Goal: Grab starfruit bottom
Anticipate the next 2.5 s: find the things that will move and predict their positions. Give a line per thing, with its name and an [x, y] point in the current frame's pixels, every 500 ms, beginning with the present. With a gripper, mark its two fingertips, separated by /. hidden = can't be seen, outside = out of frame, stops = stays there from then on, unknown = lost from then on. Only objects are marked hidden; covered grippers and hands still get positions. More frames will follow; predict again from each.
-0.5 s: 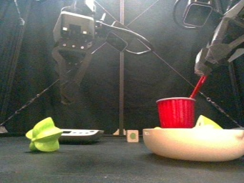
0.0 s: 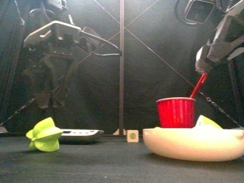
left gripper: [43, 108]/[58, 107] [30, 116]/[53, 113] [22, 129]/[48, 128] [24, 140]/[51, 141] [28, 143]/[55, 144] [27, 148]/[53, 147]
right gripper: [204, 74]/[199, 73] [196, 68]/[193, 66] [196, 69]/[193, 66] [197, 70]/[193, 67] [197, 71]/[193, 69] [198, 72]/[194, 70]

